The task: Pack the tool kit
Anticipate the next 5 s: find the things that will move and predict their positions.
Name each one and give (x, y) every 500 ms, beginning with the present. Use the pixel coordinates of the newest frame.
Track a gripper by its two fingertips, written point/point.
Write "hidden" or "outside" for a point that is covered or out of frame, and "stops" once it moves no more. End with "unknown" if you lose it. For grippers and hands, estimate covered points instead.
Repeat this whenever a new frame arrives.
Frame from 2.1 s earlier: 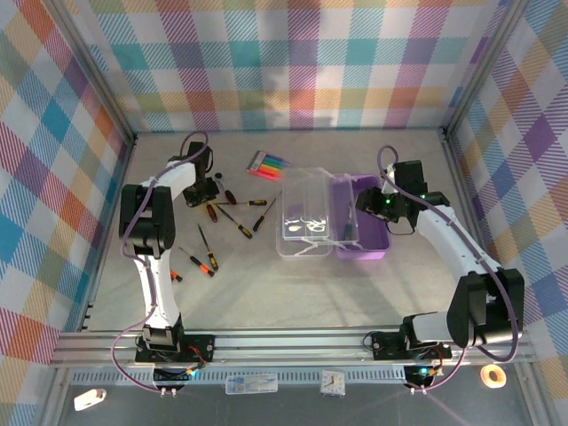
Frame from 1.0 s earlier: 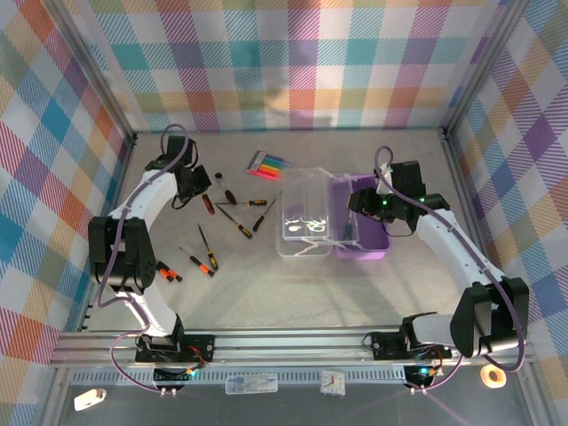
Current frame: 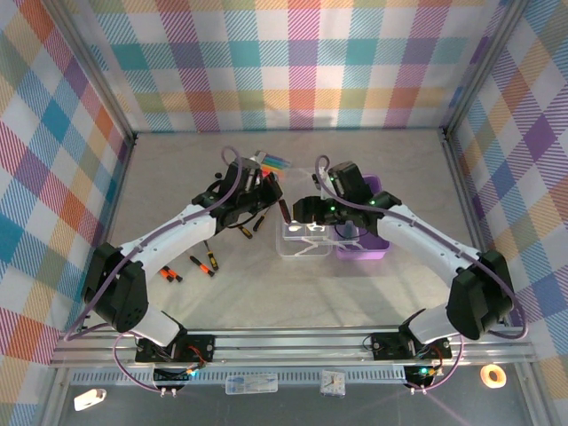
ratchet wrench with red and black handle: (281, 206) (289, 208) (296, 207) (299, 207) (315, 207) (350, 208) (358, 212) (365, 216) (363, 219) stops
robot's left gripper: (279, 191)/(279, 191) (287, 194)/(287, 194) (294, 192)/(294, 192) (292, 192)/(299, 188) (275, 186)/(297, 175) (234, 204)/(259, 191) (220, 212)/(246, 198) (220, 212)/(246, 198) (222, 213)/(249, 199) (224, 211)/(250, 197) (223, 204)/(251, 191)
robot's right gripper: (293, 214)/(307, 215) (288, 211)/(301, 211) (291, 212)/(296, 212) (294, 210)/(298, 210) (307, 211)/(311, 211) (356, 206)/(361, 206) (365, 216)/(370, 216) (360, 223)/(364, 224) (357, 224)/(362, 225) (356, 224)/(363, 225) (358, 219)/(367, 221)

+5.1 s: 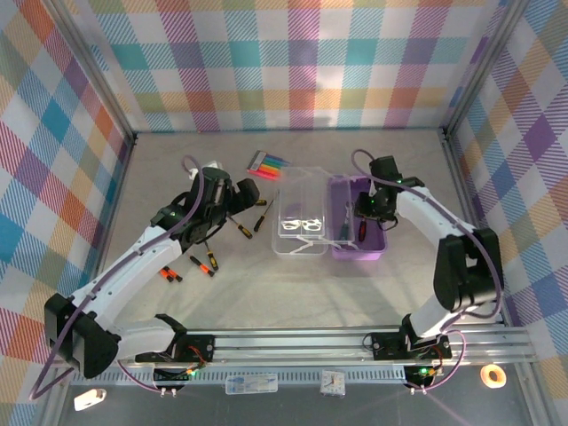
ratchet wrench with dark handle: hidden hidden (225, 189) (223, 189) (219, 190) (219, 187) (221, 184) (248, 194) (269, 199) (287, 207) (289, 207)
robot's left gripper: (223, 201)/(250, 188) (210, 188)/(231, 178) (216, 182)/(228, 178) (214, 188)/(224, 185) (215, 186)/(217, 185) (212, 189)/(214, 188) (213, 170)/(214, 169) (246, 178)/(248, 177) (270, 182)/(271, 182) (287, 188)/(289, 188) (289, 189)/(290, 188)
robot's right gripper: (359, 213)/(369, 215) (365, 193)/(374, 195) (355, 206)/(364, 209) (349, 207)/(358, 210) (346, 209)/(354, 212) (345, 208)/(354, 211) (330, 212)/(341, 214) (302, 215)/(317, 215) (286, 213)/(302, 214) (284, 208)/(296, 209) (287, 208)/(291, 209)

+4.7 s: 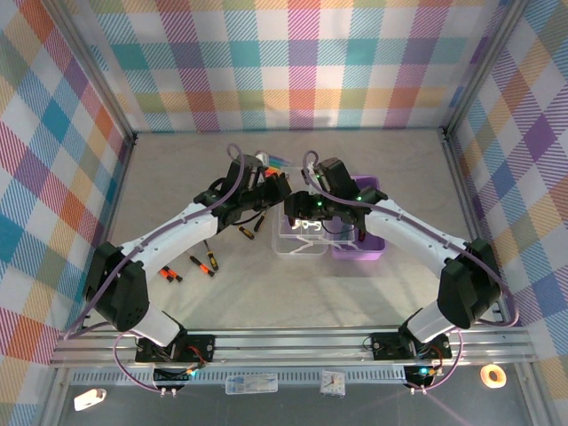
ratchet wrench with dark handle: (288, 207) (290, 207) (319, 202) (352, 206) (362, 215) (359, 220) stops
robot's left gripper: (289, 189)/(290, 189) (289, 189)/(290, 188) (265, 180)/(290, 169) (221, 194)/(250, 183) (217, 197)/(246, 186) (217, 200)/(246, 188) (217, 200)/(247, 189) (210, 203)/(239, 191) (193, 232)/(210, 222) (198, 246)/(213, 240) (205, 247)/(217, 242)
robot's right gripper: (285, 209)/(294, 210) (288, 207)/(291, 208) (306, 208)/(310, 208) (367, 211)/(370, 212) (361, 220)/(365, 221) (356, 223)/(359, 224) (354, 221)/(361, 224) (360, 198)/(368, 201) (354, 202)/(362, 204) (350, 212)/(358, 214) (347, 213)/(354, 215)

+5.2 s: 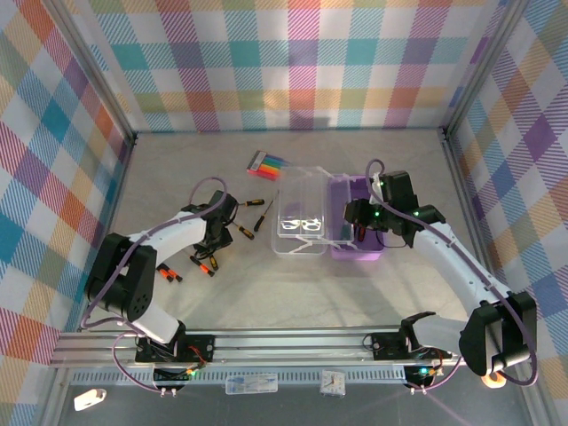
flat file with black and yellow handle: (209, 248) (211, 246) (217, 243) (221, 241) hidden (313, 197) (315, 196) (319, 197) (327, 201) (326, 205) (323, 209)
robot's left gripper: (205, 248)/(218, 242) (206, 260)/(216, 255) (216, 255)/(220, 253) (219, 248)/(221, 247) (253, 220)/(254, 220) (304, 220)/(305, 220) (312, 221)/(314, 221) (296, 216)/(322, 220) (246, 205)/(279, 206) (246, 212)/(279, 214) (246, 211)/(279, 212)
robot's right gripper: (346, 213)/(354, 215) (345, 214)/(352, 216) (345, 214)/(353, 216) (345, 213)/(353, 215) (332, 204)/(340, 206) (314, 189)/(324, 193) (314, 192)/(317, 194) (318, 189)/(318, 189) (338, 180)/(338, 180) (326, 194)/(327, 194) (322, 196)/(328, 200)

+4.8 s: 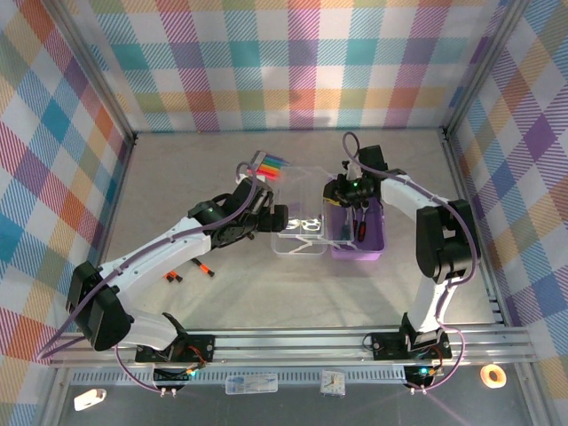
thin file with black and yellow handle: hidden (264, 216) hidden hidden hidden hidden (267, 187) (291, 188) (307, 190) (313, 191) (315, 192)
robot's left gripper: (247, 212)/(280, 214) (234, 205)/(263, 202) (240, 216)/(254, 215) (255, 224)/(266, 225) (259, 225)/(262, 225) (260, 214)/(263, 214) (258, 207)/(261, 208) (290, 214)/(292, 215) (301, 216)/(303, 216) (304, 218)/(306, 219) (307, 218)/(309, 219)
robot's right gripper: (323, 196)/(326, 199) (327, 190)/(333, 193) (338, 194)/(344, 197) (340, 202)/(347, 205) (341, 202)/(348, 205) (342, 201)/(349, 204) (342, 199)/(349, 202) (338, 189)/(345, 192) (325, 192)/(332, 196) (317, 188)/(324, 193) (313, 187)/(316, 188)

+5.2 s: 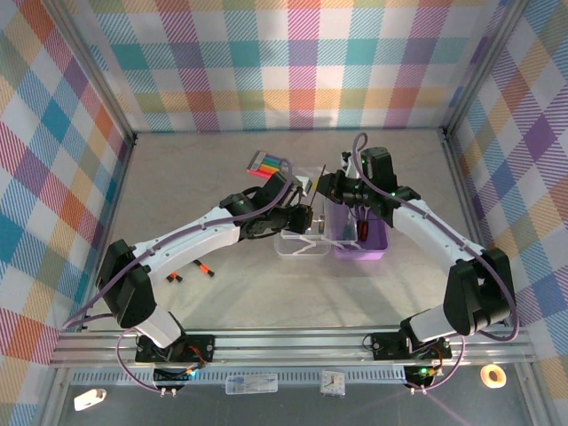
thin file with black and yellow handle: (315, 193) (319, 183) (340, 193) (336, 202) (333, 211) stops
robot's left gripper: (307, 218)/(310, 219) (289, 208)/(313, 215) (250, 201)/(278, 206) (242, 206)/(270, 209) (243, 212)/(270, 215) (238, 221)/(261, 222) (235, 237)/(251, 235) (231, 239)/(241, 236) (216, 239)/(225, 236) (218, 242)/(221, 241) (218, 223)/(221, 222)
robot's right gripper: (314, 187)/(315, 188) (319, 177)/(319, 177) (340, 184)/(341, 184) (335, 195)/(337, 196) (332, 200)/(336, 202) (333, 190)/(338, 192) (338, 191)/(344, 194) (337, 193)/(344, 195) (336, 192)/(343, 195) (337, 190)/(344, 192) (330, 192)/(337, 194)

